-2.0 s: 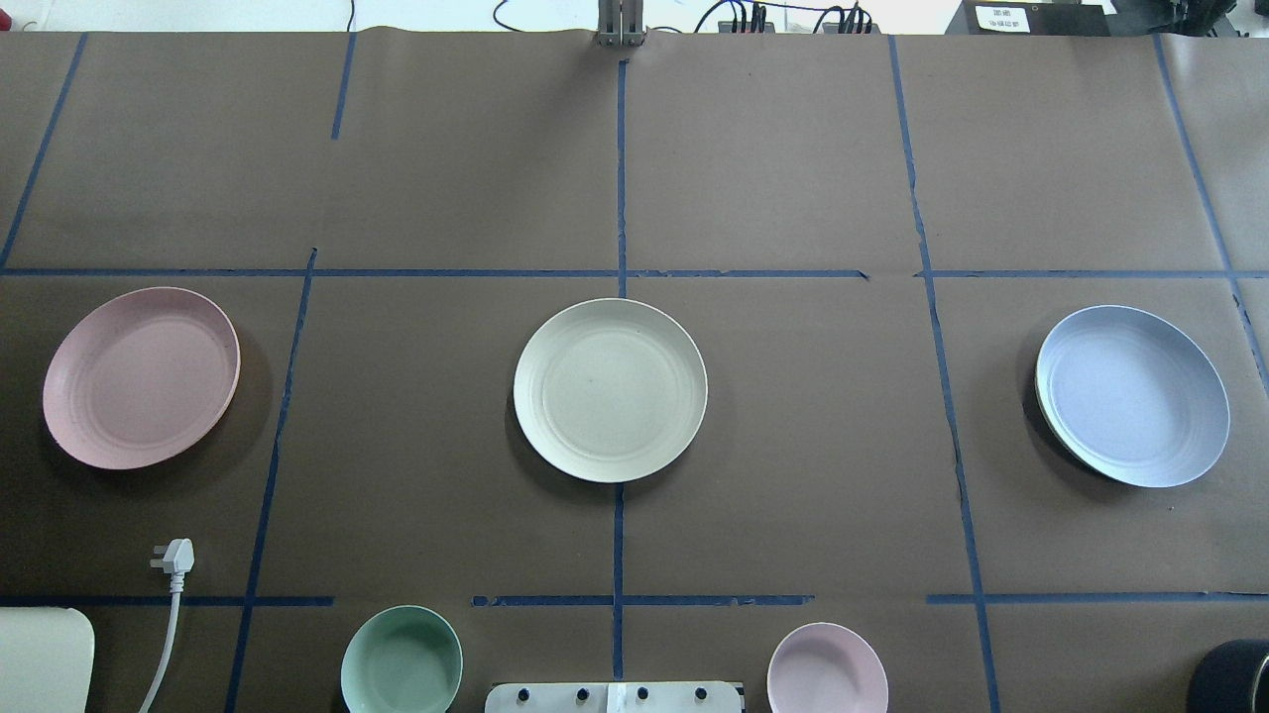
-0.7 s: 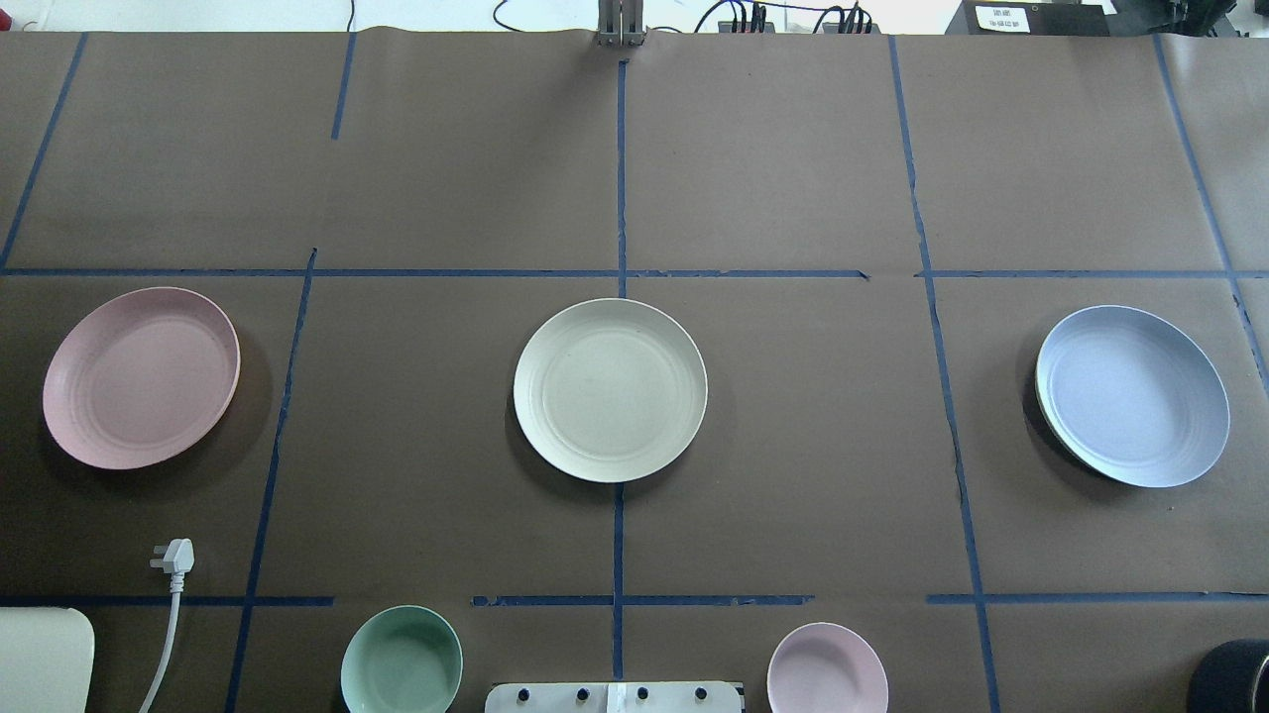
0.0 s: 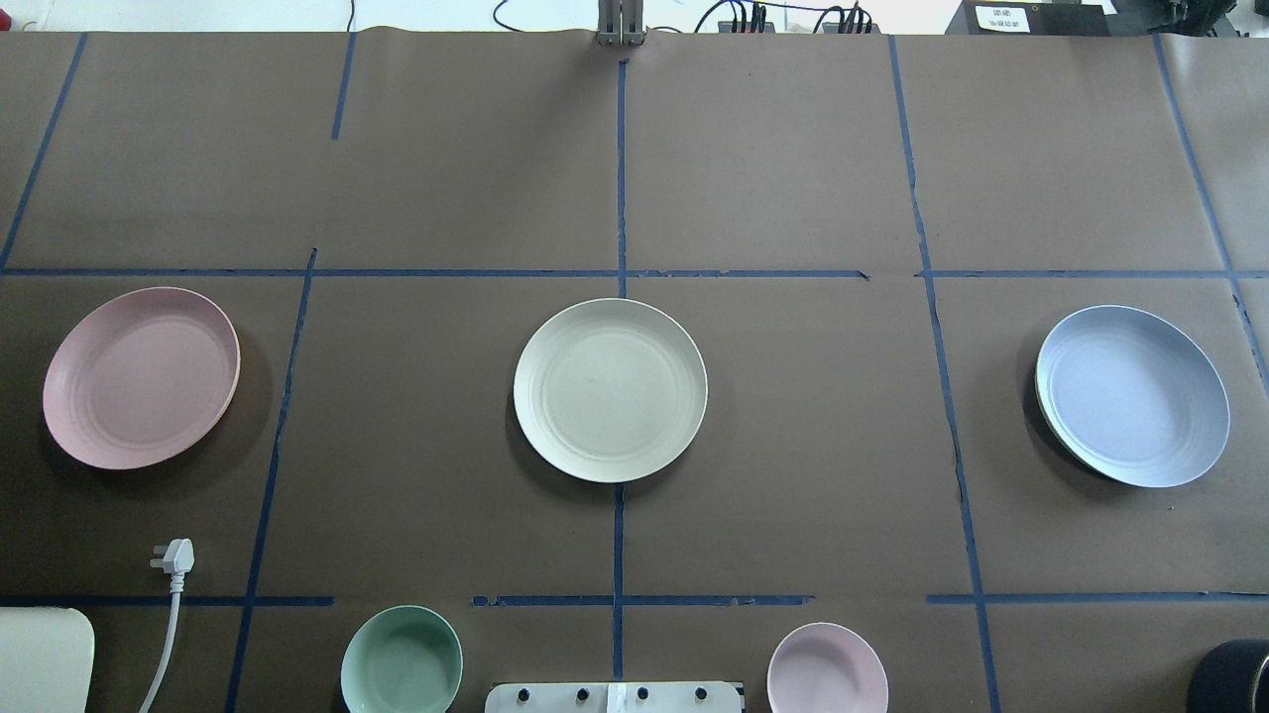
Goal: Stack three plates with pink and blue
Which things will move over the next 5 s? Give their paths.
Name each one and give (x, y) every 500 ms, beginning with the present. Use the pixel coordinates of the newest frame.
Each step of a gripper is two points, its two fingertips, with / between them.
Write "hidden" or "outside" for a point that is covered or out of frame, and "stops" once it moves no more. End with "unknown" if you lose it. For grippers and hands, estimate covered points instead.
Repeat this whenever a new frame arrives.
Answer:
pink plate: (141, 376) (141, 376) (143, 376) (147, 376) (150, 370) (140, 302) (216, 253) (414, 231) (555, 299) (590, 351) (611, 388)
robot's left gripper: outside outside (12, 364)/(83, 348) (31, 381)/(99, 366) (64, 381)/(83, 377) (47, 360)/(51, 358) (79, 251)/(82, 249) (313, 255)/(316, 252) (475, 347)/(478, 344) (528, 413)/(531, 411) (511, 434)/(543, 410)

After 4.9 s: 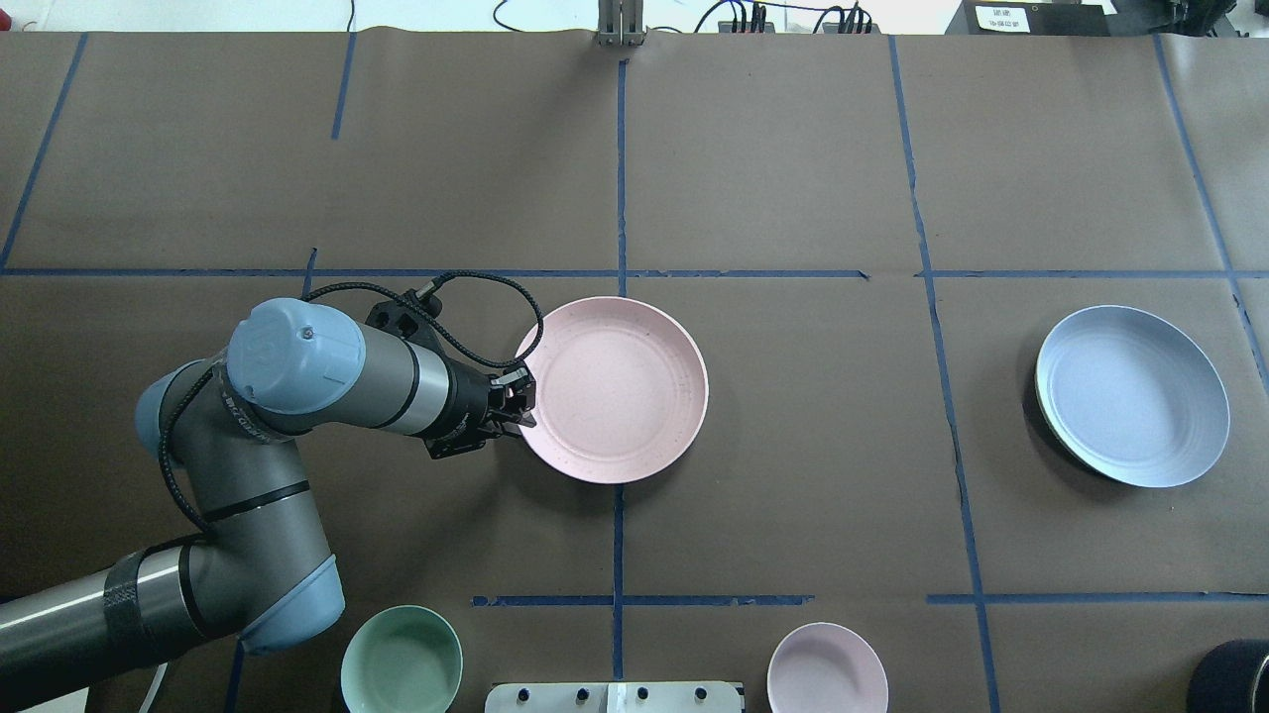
blue plate: (1132, 396) (1132, 396) (1132, 396) (1132, 396) (1132, 396) (1132, 396) (1132, 396) (1131, 397) (1074, 361) (952, 280) (772, 273)
robot's left gripper: (519, 431)/(537, 417) (449, 416)/(519, 380) (309, 364)/(395, 351) (170, 310)/(259, 311) (76, 279)/(167, 276) (60, 271)/(151, 265) (53, 266)/(144, 258) (50, 265)/(141, 256) (30, 262)/(121, 257) outside/(9, 245) outside
robot's right gripper: outside outside outside outside (1217, 363)/outside (1192, 393)/(1256, 398) (1194, 405)/(1254, 409) (1204, 406)/(1222, 407) (1178, 370)/(1182, 370) (1043, 282)/(1045, 284) (826, 291)/(829, 293)

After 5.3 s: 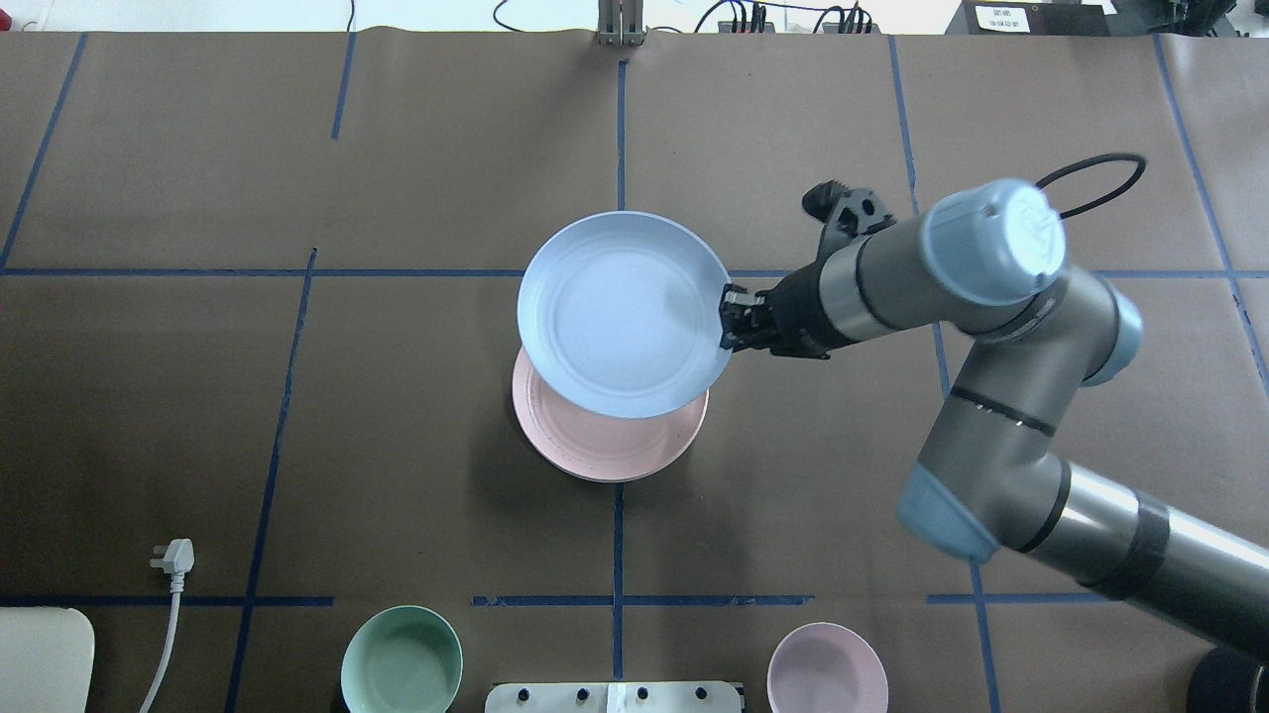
blue plate: (627, 315) (603, 359) (607, 388) stops
robot's right gripper: (723, 341)/(726, 342) (687, 402)/(691, 403) (682, 386)/(712, 396) (730, 347)/(804, 370) (926, 299)/(1007, 299) (1160, 279)/(1236, 265) outside outside outside outside outside

